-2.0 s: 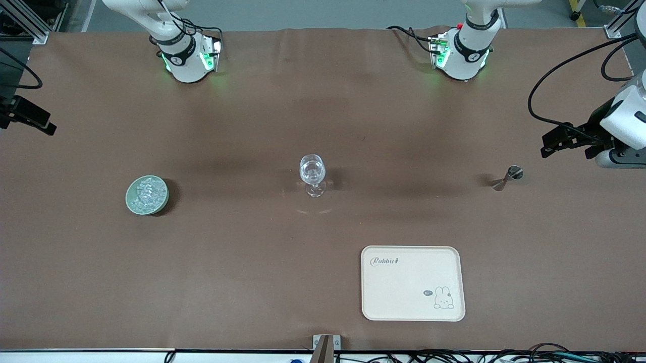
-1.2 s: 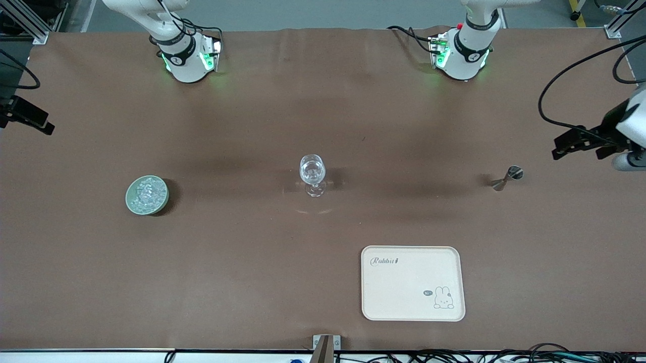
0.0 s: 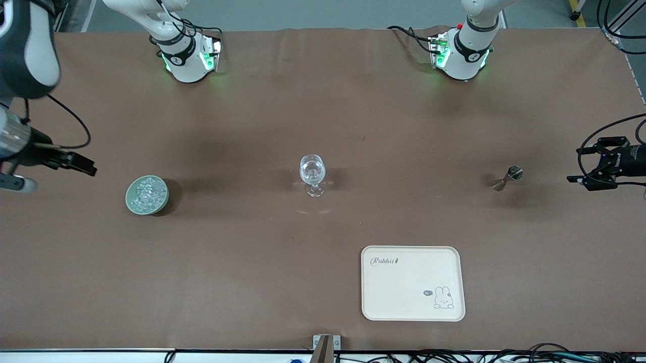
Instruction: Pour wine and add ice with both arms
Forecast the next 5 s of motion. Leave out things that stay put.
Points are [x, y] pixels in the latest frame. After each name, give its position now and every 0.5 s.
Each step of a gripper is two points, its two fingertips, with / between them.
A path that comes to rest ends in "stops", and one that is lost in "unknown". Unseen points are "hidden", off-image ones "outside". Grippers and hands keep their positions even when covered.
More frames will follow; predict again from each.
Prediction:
robot's left gripper: [569, 178]/[577, 153] [561, 188]/[560, 162] [557, 191]/[550, 166] [551, 191]/[543, 165] [545, 196]/[537, 170] [536, 193]/[529, 168] [524, 201]/[517, 176] [521, 197]/[514, 172] [525, 194]/[517, 169] [522, 191]/[514, 167] [526, 193]/[518, 169]
robot's right gripper: [57, 165]/[92, 171] [95, 186]/[124, 191] [111, 193]/[138, 198] [122, 193]/[147, 198] [130, 191]/[151, 195] [133, 192]/[150, 195] [133, 193]/[150, 196] [135, 193]/[149, 196] [139, 194]/[147, 196] stops

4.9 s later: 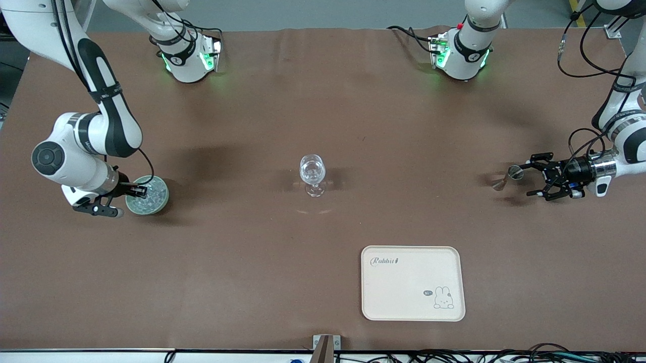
metal jigger: [508, 178] [508, 178] [508, 178] [508, 178] [508, 178] [513, 177] [519, 176] [530, 175] [544, 175] [538, 167] [506, 155]
clear ice cube: [146, 194] [140, 191] [126, 189] [125, 189] [125, 190] [125, 190] [125, 191] hidden hidden hidden hidden
robot's left gripper: [527, 193]/[518, 169] [525, 191]/[517, 167] [517, 192]/[509, 168] [514, 195]/[505, 171] [509, 197]/[500, 174] [504, 188]/[501, 178] [511, 181]/[508, 174] [525, 183]/[522, 176] [539, 181]/[535, 174] [535, 176]/[533, 168] [497, 159]/[497, 151]
robot's right gripper: [135, 194]/[143, 195] [129, 192]/[137, 193] [116, 189]/[125, 191] [114, 191]/[123, 192] [115, 191]/[123, 192] [115, 191]/[123, 192] [115, 191]/[123, 192] [111, 193]/[120, 195] [80, 162]/[90, 164] [55, 137]/[67, 138] [44, 148]/[57, 149]

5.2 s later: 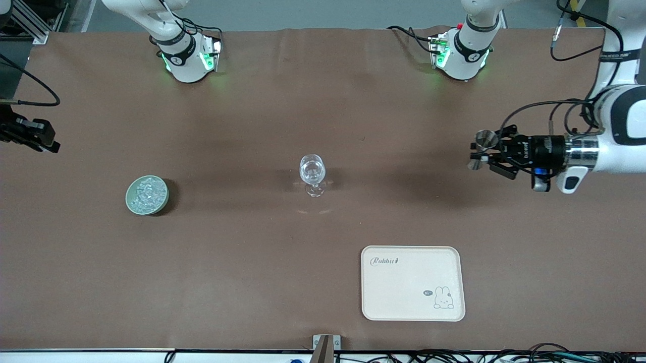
metal jigger: [481, 148] [441, 146] [403, 151] [365, 159] [344, 168] [333, 172] stops
robot's left gripper: [472, 156]/[472, 147] [431, 153]/[432, 144] [393, 158]/[394, 149] [360, 167]/[361, 159] [340, 177]/[341, 169] [331, 180]/[333, 172] [328, 185]/[329, 177] [324, 181]/[326, 173] stops

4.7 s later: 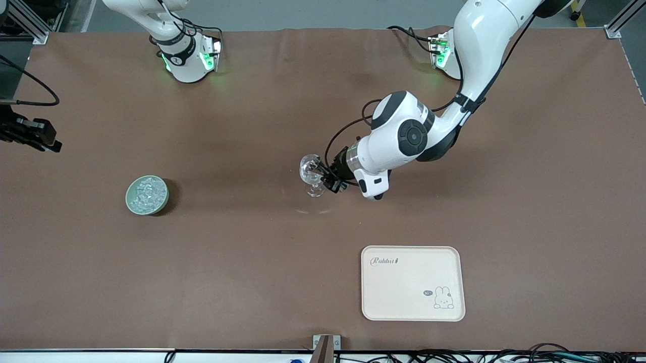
metal jigger: [329, 175] [331, 176] [332, 177] [332, 177] [333, 173] [335, 170] [363, 177] [415, 198] [418, 213] [415, 226] [412, 238]
robot's left gripper: [323, 179]/[326, 172] [323, 179]/[326, 172] [325, 181]/[328, 174] [325, 180]/[328, 174] [325, 179]/[329, 173] [328, 174]/[331, 167] [363, 187]/[366, 180] [413, 209]/[415, 202] [416, 224]/[417, 216] [408, 234]/[408, 226] [402, 247]/[402, 239]
robot's right gripper: [47, 147]/[59, 148] [47, 147]/[59, 148] [47, 147]/[59, 148] [47, 147]/[59, 148] [47, 147]/[59, 148] [48, 146]/[60, 147] [84, 143]/[96, 144] [161, 139]/[171, 142] [234, 165]/[242, 170] [277, 174]/[285, 179] [294, 166]/[302, 171]

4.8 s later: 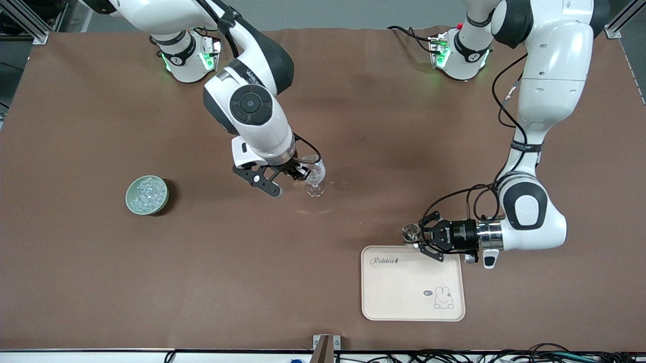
metal jigger: [412, 234] [412, 245] [413, 255] [414, 264] [415, 271] stops
robot's left gripper: [404, 242]/[404, 234] [401, 254]/[401, 246] [406, 263]/[405, 255] [407, 272]/[406, 264] [409, 278]/[407, 271] [409, 279]/[406, 272] [409, 279]/[406, 272] [409, 280]/[406, 270] [411, 283]/[406, 267] [420, 291]/[410, 262] [431, 288]/[423, 258]
robot's right gripper: [288, 172]/[296, 176] [303, 157]/[310, 162] [305, 159]/[312, 164] [305, 161]/[312, 166] [305, 162]/[312, 166] [301, 160]/[316, 169] [284, 159]/[311, 176] [180, 160]/[212, 180] [59, 175]/[94, 194] [1, 145]/[43, 160] outside/[24, 138]

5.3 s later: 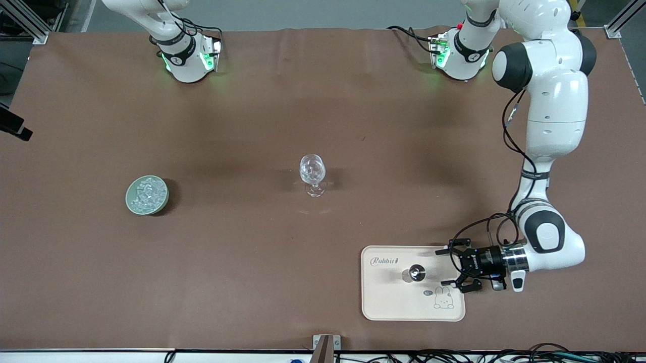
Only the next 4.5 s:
robot's left gripper: [441, 283]/[436, 254] [456, 277]/[458, 252] [485, 256]/[499, 242] [531, 229]/[561, 226] [532, 193]/[574, 195] [525, 143]/[566, 145] [516, 133]/[554, 134] [513, 155]/[551, 157] [517, 159]/[556, 161] unknown
robot's right gripper: outside/[28, 137] outside/[40, 142] outside/[42, 143] stops

